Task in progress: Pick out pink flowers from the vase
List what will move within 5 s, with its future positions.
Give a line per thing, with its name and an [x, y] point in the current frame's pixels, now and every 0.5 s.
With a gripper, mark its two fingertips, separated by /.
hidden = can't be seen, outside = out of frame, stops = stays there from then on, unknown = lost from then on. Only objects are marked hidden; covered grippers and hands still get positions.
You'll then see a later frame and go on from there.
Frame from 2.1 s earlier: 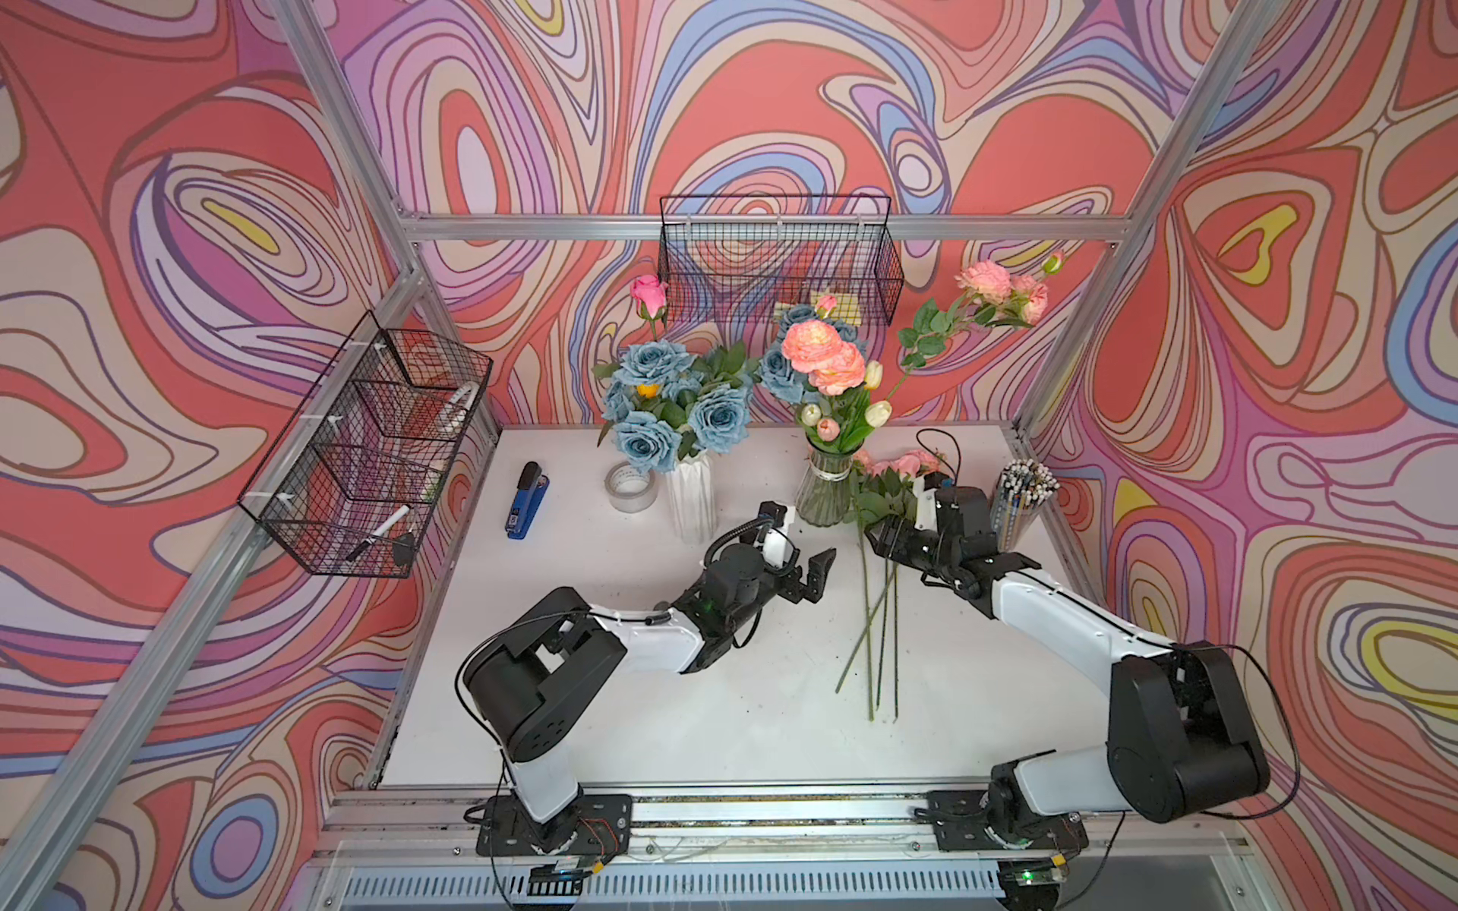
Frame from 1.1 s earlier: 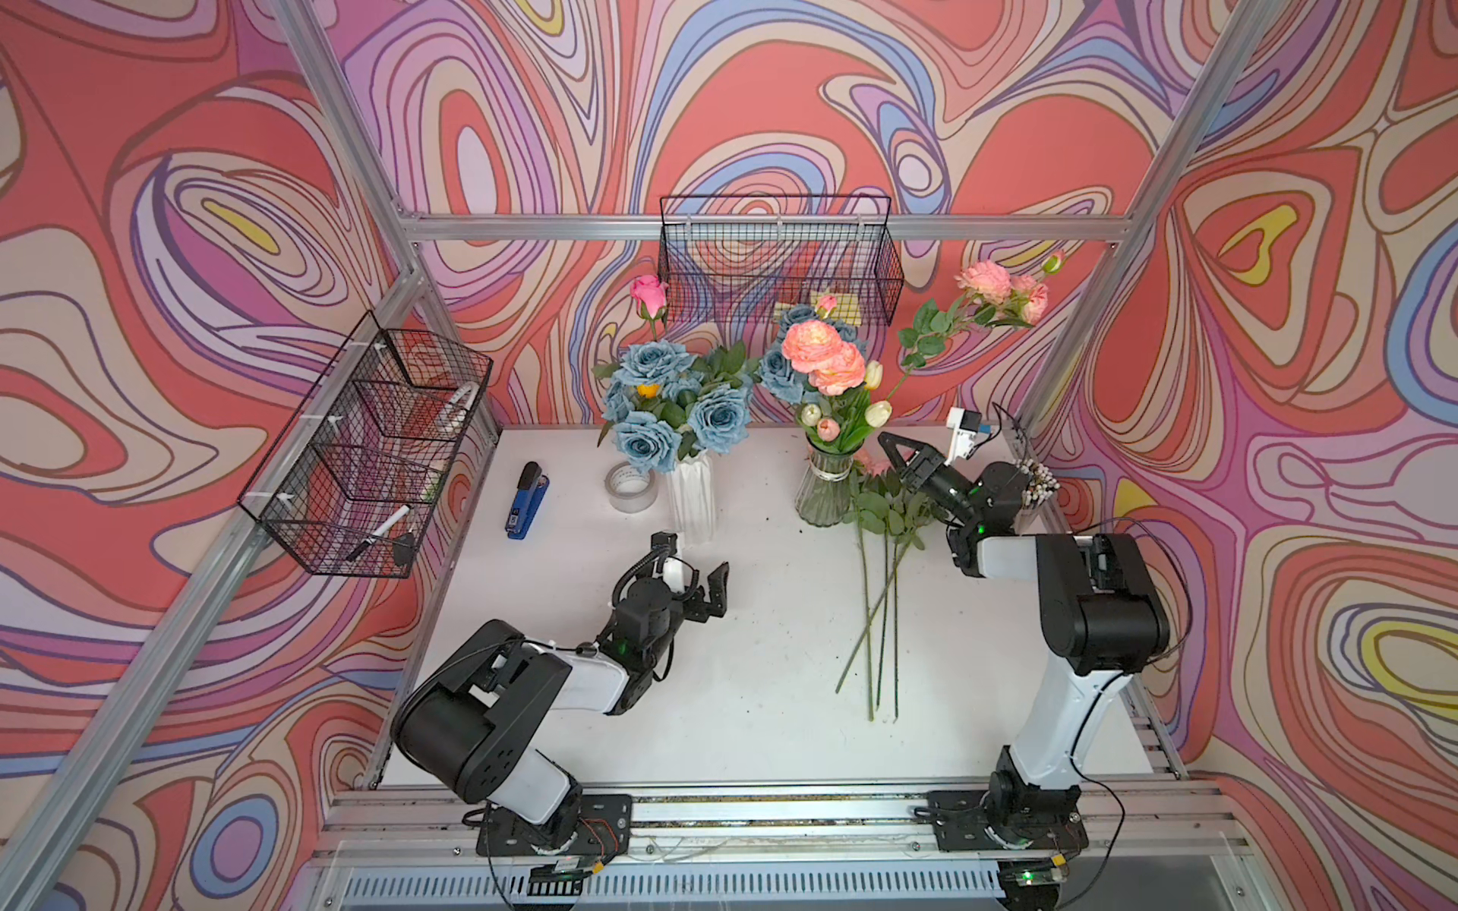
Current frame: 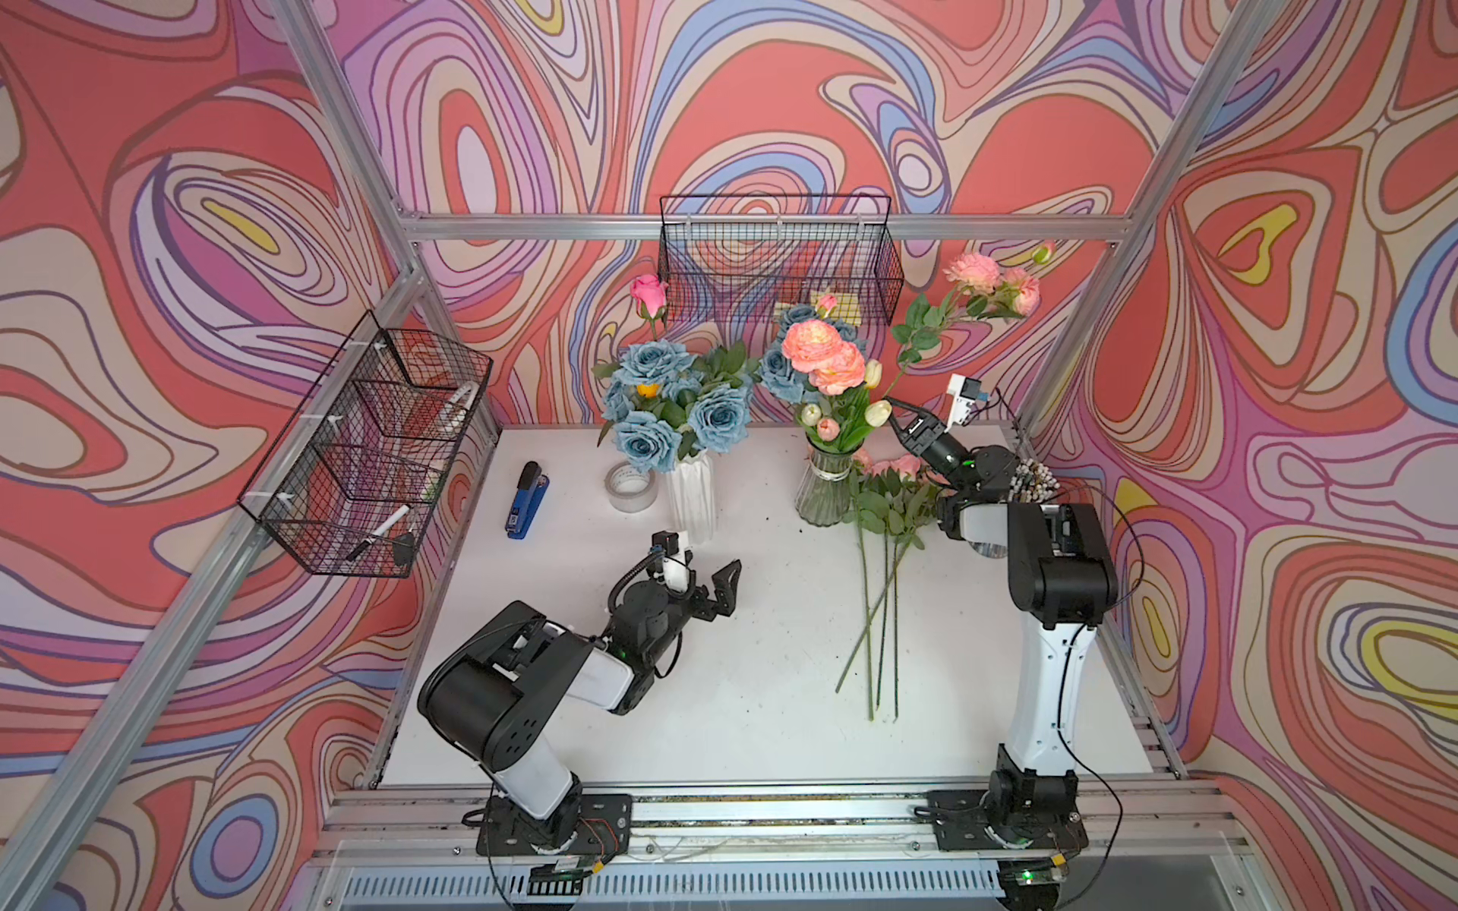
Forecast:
pink rose spray with long stem: [936, 344] [918, 342] [933, 304] [955, 272] [1014, 239] [1085, 216] [1073, 258] [995, 326] [959, 357] [949, 363] [927, 355]
robot's left gripper: [691, 554]/[738, 563] [692, 551]/[739, 561] [694, 548]/[741, 559] [696, 544]/[743, 555] [699, 529]/[746, 536] [762, 500]/[807, 521] [812, 482]/[849, 518] [866, 466]/[892, 506] [891, 499]/[898, 511] stops
robot's right gripper: [884, 399]/[884, 399] [872, 393]/[872, 393] [879, 370]/[879, 370] [892, 358]/[894, 358] [934, 319]/[936, 319] [1002, 295]/[1005, 294] [999, 340]/[1001, 341] [919, 421]/[921, 421] [900, 447]/[901, 447] [892, 468]/[906, 463] [887, 482]/[897, 476]

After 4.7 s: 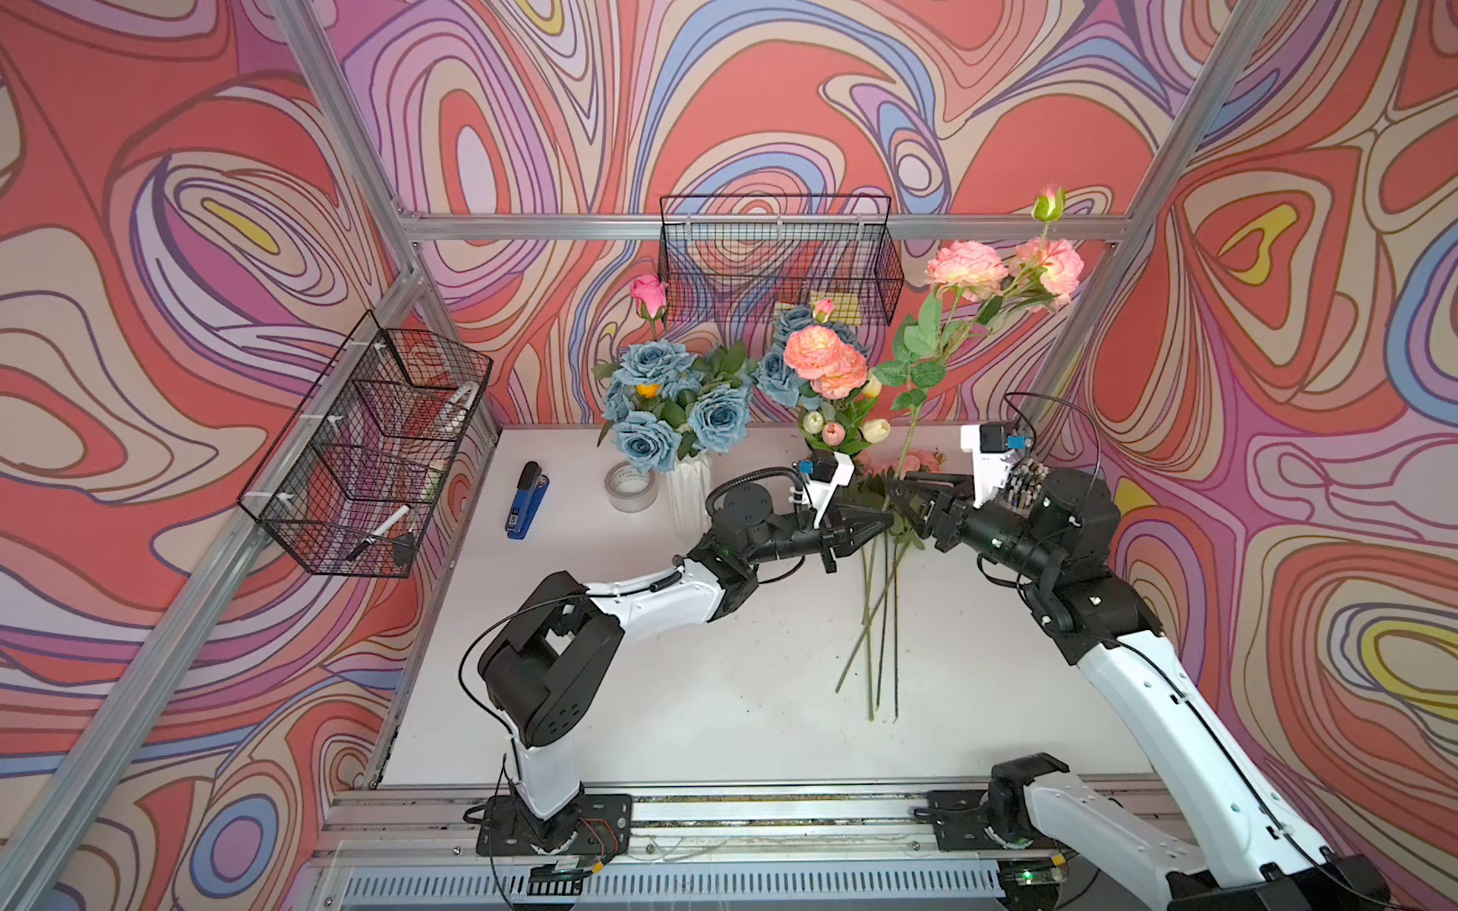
pink rose spray with long stem: [943, 364] [916, 348] [906, 358] [914, 361] [934, 393] [939, 459] [924, 493] [903, 510] [895, 520] stops
robot's left gripper: [894, 517]/[895, 520] [897, 504]/[898, 506] [903, 512]/[904, 514] [893, 507]/[905, 532] [849, 533]/[877, 573] [777, 533]/[824, 568] [719, 544]/[774, 566] [708, 550]/[764, 570] [706, 553]/[762, 573] [707, 554]/[763, 574] [718, 546]/[773, 567]
robot's right gripper: [888, 484]/[905, 477] [889, 476]/[895, 471] [888, 456]/[888, 456] [889, 459]/[890, 458] [937, 468]/[938, 468] [938, 516]/[940, 517] [913, 533]/[915, 533] [889, 542]/[890, 542] [879, 549]/[881, 549] [876, 540]/[878, 541] [873, 519]/[886, 523]

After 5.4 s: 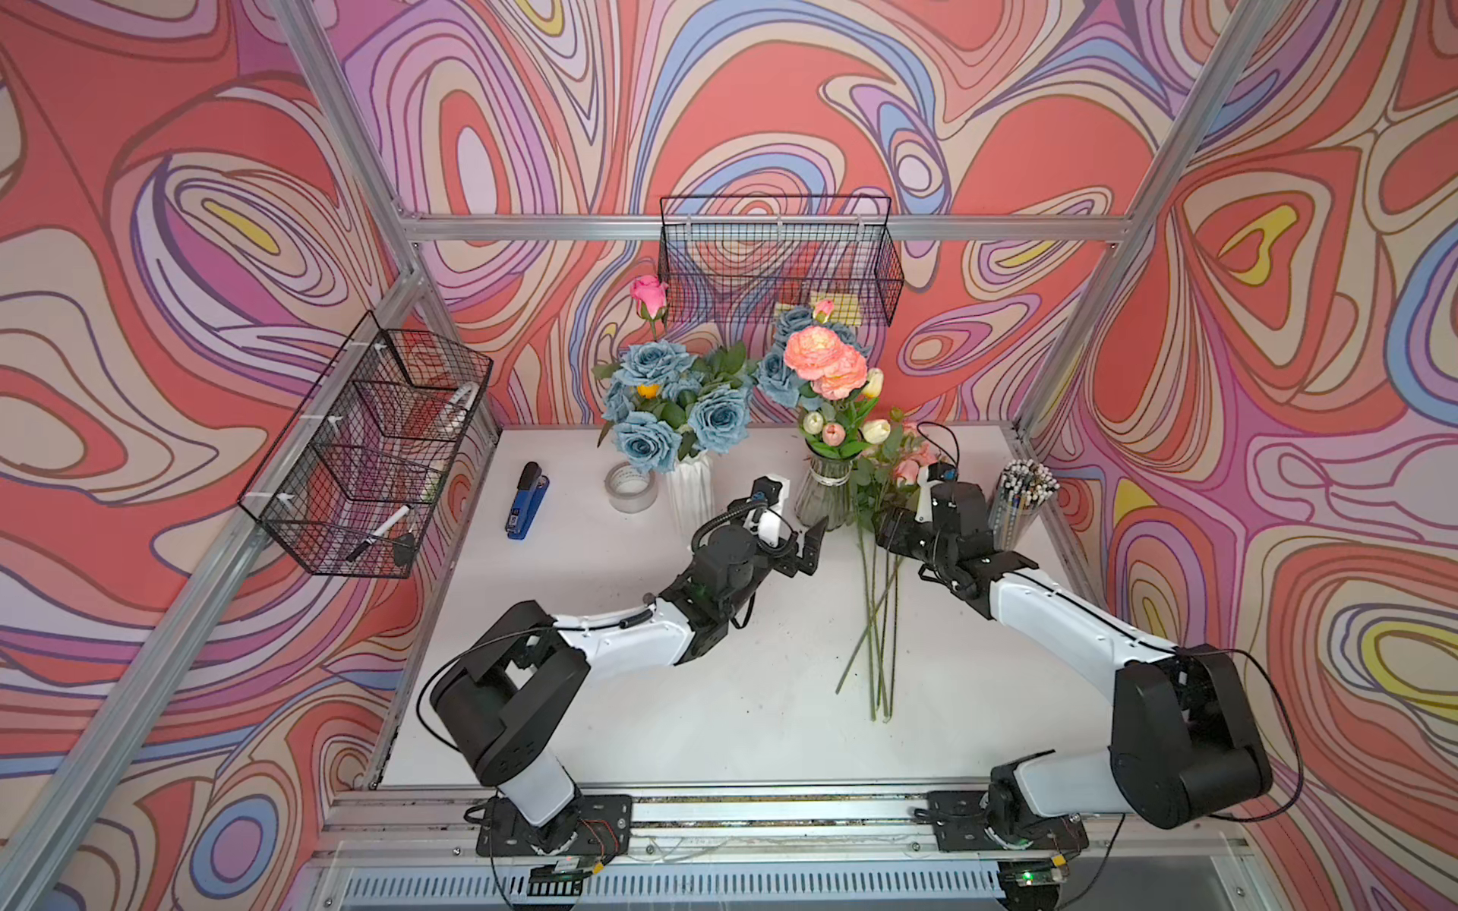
robot's left gripper: [772, 494]/[827, 518] [802, 480]/[843, 501] [812, 442]/[848, 461] [821, 445]/[849, 460] [832, 447]/[847, 454] [839, 441]/[847, 445] [841, 440]/[844, 441] [843, 420]/[847, 421] [839, 419]/[848, 424] [828, 432]/[833, 434] [823, 421]/[837, 428]

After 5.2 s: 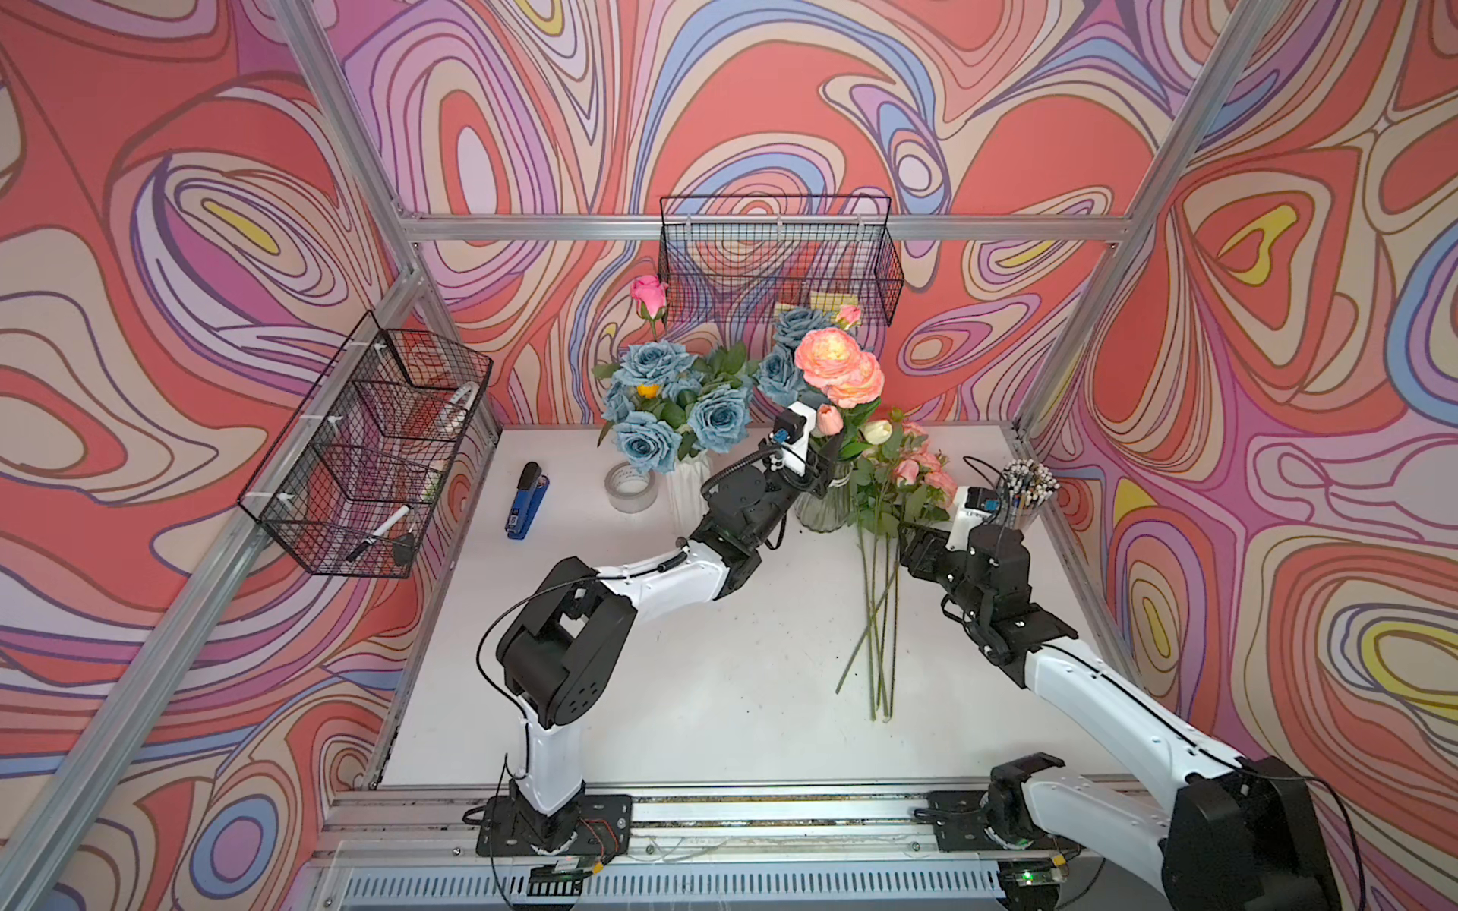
robot's left gripper: [819, 412]/[848, 428] [827, 416]/[842, 425] [828, 413]/[840, 419] [821, 390]/[851, 407] [806, 426]/[843, 446] [816, 446]/[852, 470] [817, 451]/[842, 464] [822, 442]/[844, 452] [831, 443]/[843, 448] [836, 444]/[841, 447] [832, 409]/[838, 412]
robot's right gripper: [900, 524]/[930, 532] [881, 477]/[911, 482] [847, 415]/[873, 414] [844, 410]/[872, 406] [830, 390]/[859, 390] [834, 390]/[864, 392] [846, 381]/[878, 382] [857, 389]/[890, 390] [889, 434]/[924, 437] [923, 509]/[961, 516] [927, 509]/[964, 517]

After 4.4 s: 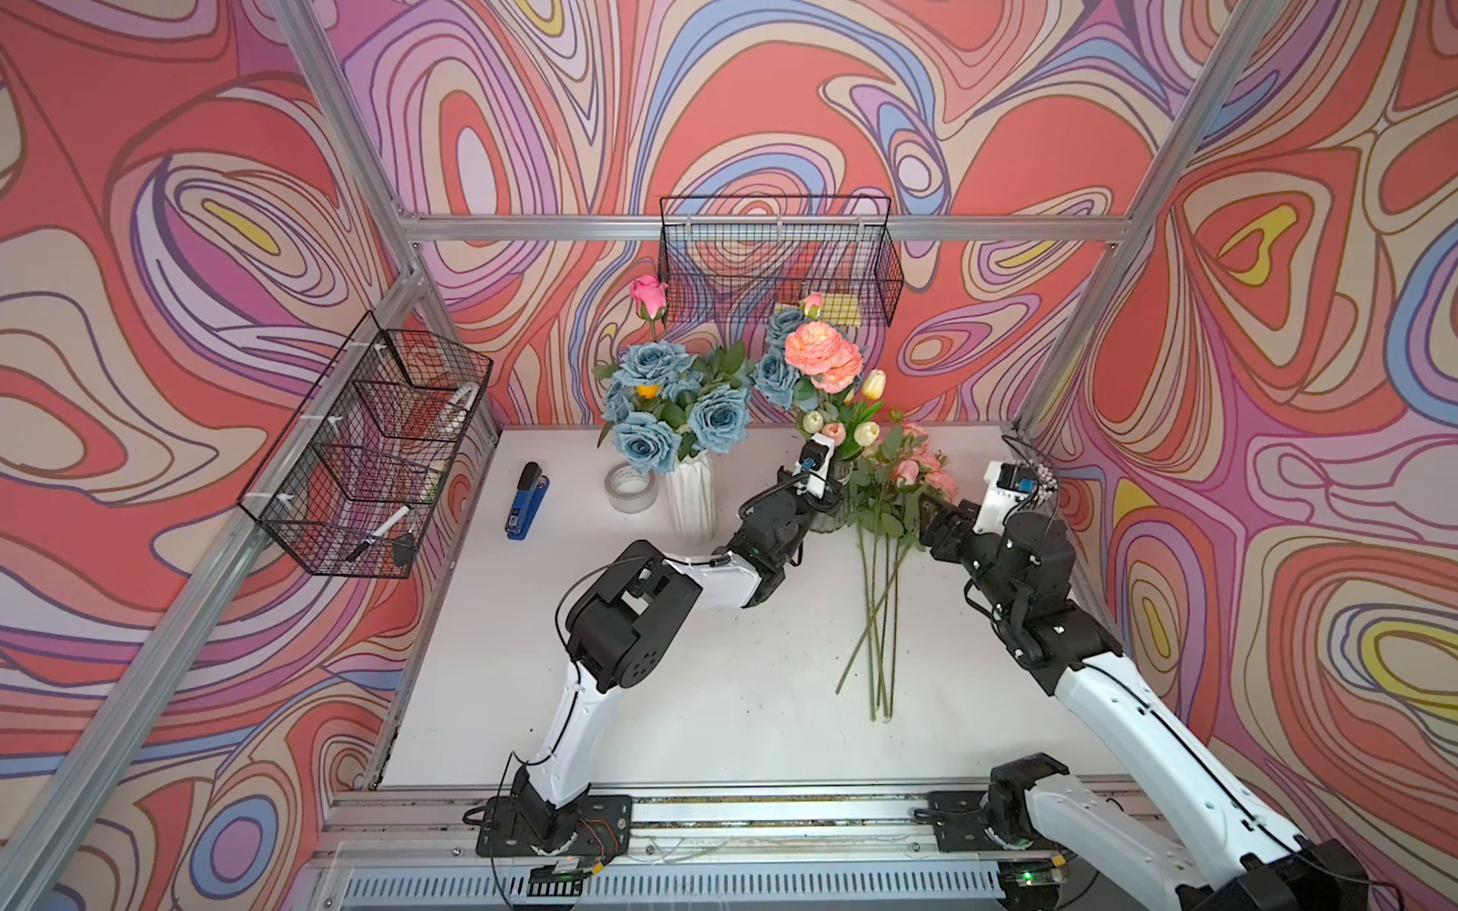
pink tulip: [829, 455] [829, 442] [825, 428] [825, 428] [831, 441] [829, 444] [838, 433] [850, 436] [871, 458] [891, 480] [898, 505]
robot's left gripper: [835, 445]/[841, 447] [835, 423]/[839, 425] [831, 388]/[836, 391] [822, 386]/[828, 389] [827, 414]/[832, 417] [823, 417]/[827, 419] [813, 422]/[833, 433] [786, 455]/[820, 475] [780, 475]/[819, 500] [783, 499]/[826, 527] [786, 525]/[828, 555]
robot's right gripper: [922, 495]/[959, 503] [931, 508]/[968, 516] [906, 494]/[941, 498] [876, 460]/[902, 453] [842, 491]/[856, 474] [829, 492]/[836, 485] [825, 490]/[826, 489] [838, 483]/[839, 483] [888, 474]/[890, 474] [913, 504]/[915, 505] [888, 544]/[889, 544]

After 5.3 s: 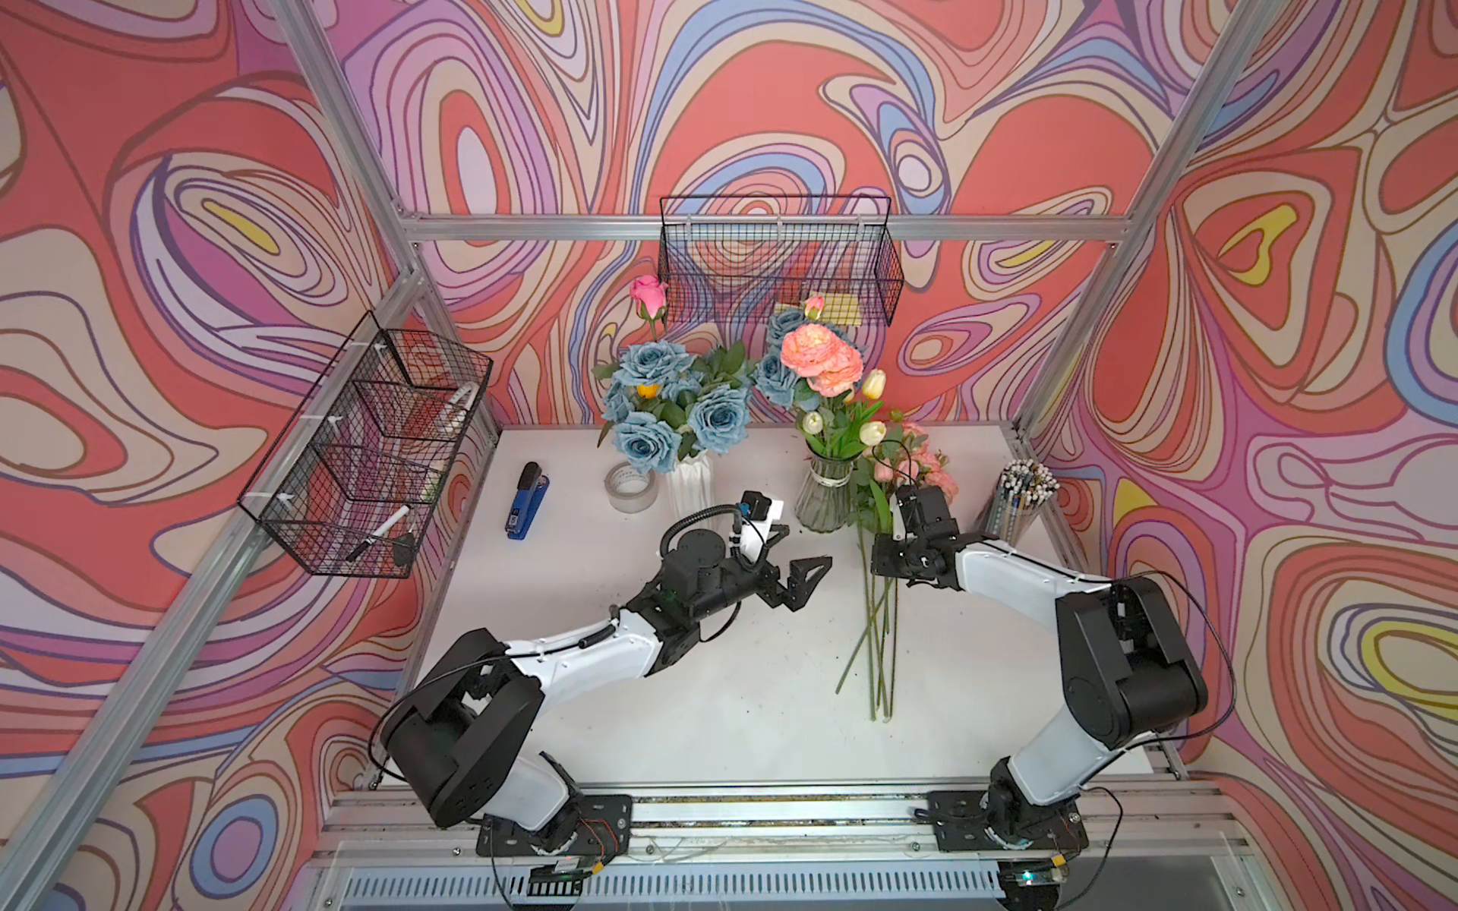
coral pink peony stem: [822, 389] [822, 389] [822, 389] [822, 389] [822, 389] [822, 389] [830, 389] [837, 389] [844, 374] [853, 343] [859, 319]
robot's left gripper: [790, 530]/[831, 561] [795, 534]/[837, 564] [810, 501]/[854, 525] [817, 460]/[859, 477] [819, 446]/[853, 457] [827, 435]/[856, 444] [833, 432]/[846, 436] [839, 434]/[843, 435] [842, 422]/[846, 423] [855, 392]/[859, 394] [862, 325]/[866, 327]
robot's right gripper: [880, 557]/[881, 557] [875, 556]/[883, 557] [887, 531]/[918, 536] [913, 532]/[944, 541] [912, 530]/[943, 541] [911, 531]/[941, 541] [911, 532]/[941, 543] [911, 531]/[940, 542] [911, 531]/[940, 541] [911, 529]/[942, 540] [902, 491]/[938, 497]

